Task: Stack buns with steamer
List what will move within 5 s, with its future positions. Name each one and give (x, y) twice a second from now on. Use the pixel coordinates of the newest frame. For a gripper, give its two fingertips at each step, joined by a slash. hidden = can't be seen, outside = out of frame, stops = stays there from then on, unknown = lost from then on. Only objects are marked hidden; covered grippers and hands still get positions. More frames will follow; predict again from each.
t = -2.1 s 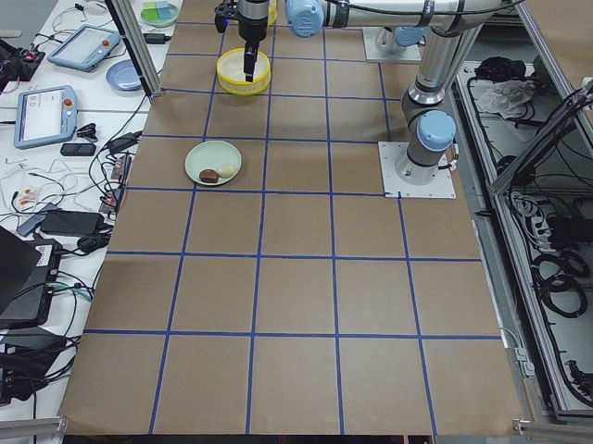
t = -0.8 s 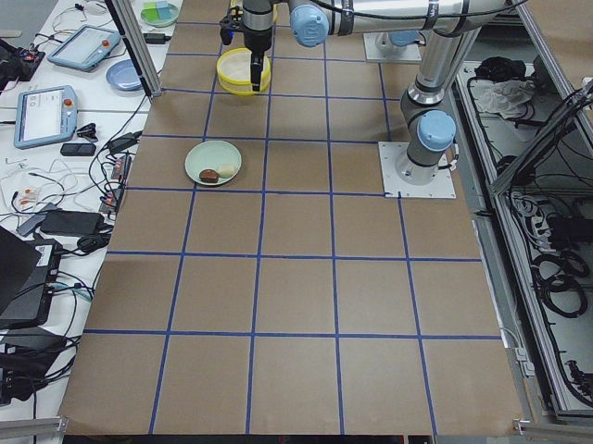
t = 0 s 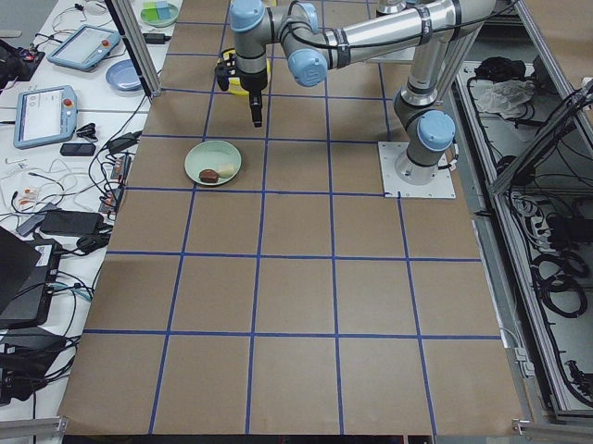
white bun: (226, 170) (226, 170) (226, 170) (226, 170) (226, 169) (219, 150) (212, 132) (210, 95) (216, 68) (229, 66) (233, 68)
left gripper: (258, 127)/(258, 119) (245, 150)/(246, 141) (232, 173)/(233, 162) (225, 183)/(226, 172) (224, 178)/(225, 168) (220, 156)/(218, 148) (217, 134)/(212, 128) (220, 98)/(208, 91) (229, 73)/(211, 65) (240, 69)/(223, 62) (245, 66)/(226, 60)

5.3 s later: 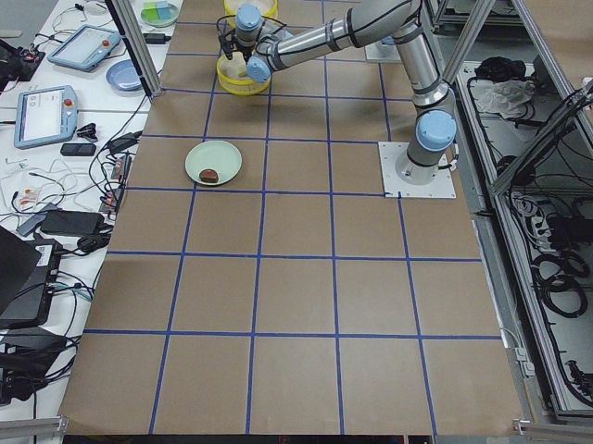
brown bun: (208, 176) (208, 176) (208, 176) (208, 176) (208, 176) (208, 176) (208, 176) (208, 174) (207, 169) (208, 135) (209, 96)
yellow steamer tier: (250, 10) (249, 18) (247, 26) (242, 38) (240, 47) (241, 50) (242, 53) (242, 55) stops
left gripper: (248, 64)/(229, 59) (231, 92)/(221, 86) (214, 120)/(214, 113) (203, 152)/(203, 144) (196, 174)/(197, 165) (197, 178)/(200, 169) (200, 180)/(204, 171) (204, 179)/(209, 171) (203, 174)/(209, 167) (210, 141)/(208, 134) (218, 103)/(206, 96)
right gripper: outside outside (252, 13)/(252, 9) (249, 23)/(249, 19) (247, 31)/(247, 26) (248, 35)/(248, 30) (249, 37)/(249, 33) stops

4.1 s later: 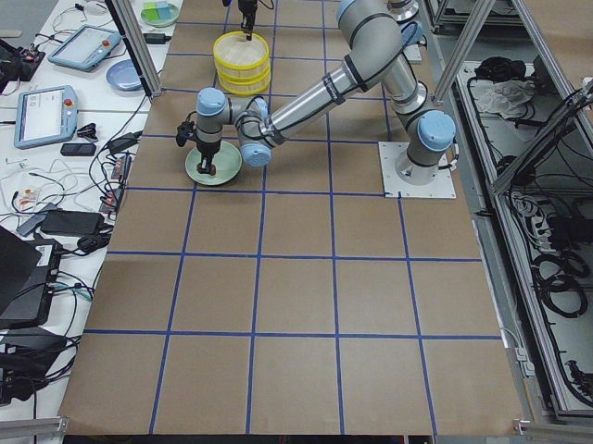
brown bun: (207, 168) (208, 129) (210, 90) (216, 67) (229, 61) (241, 56) (249, 53) hidden hidden hidden hidden
left gripper: (203, 173)/(209, 166) (211, 135)/(208, 128) (219, 98)/(206, 90) (227, 75)/(208, 68) (236, 68)/(216, 64) (245, 62)/(224, 59) (246, 63)/(230, 60) (237, 75)/(232, 68) (243, 86)/(242, 78) (257, 97)/(256, 89) (263, 91)/(262, 83)

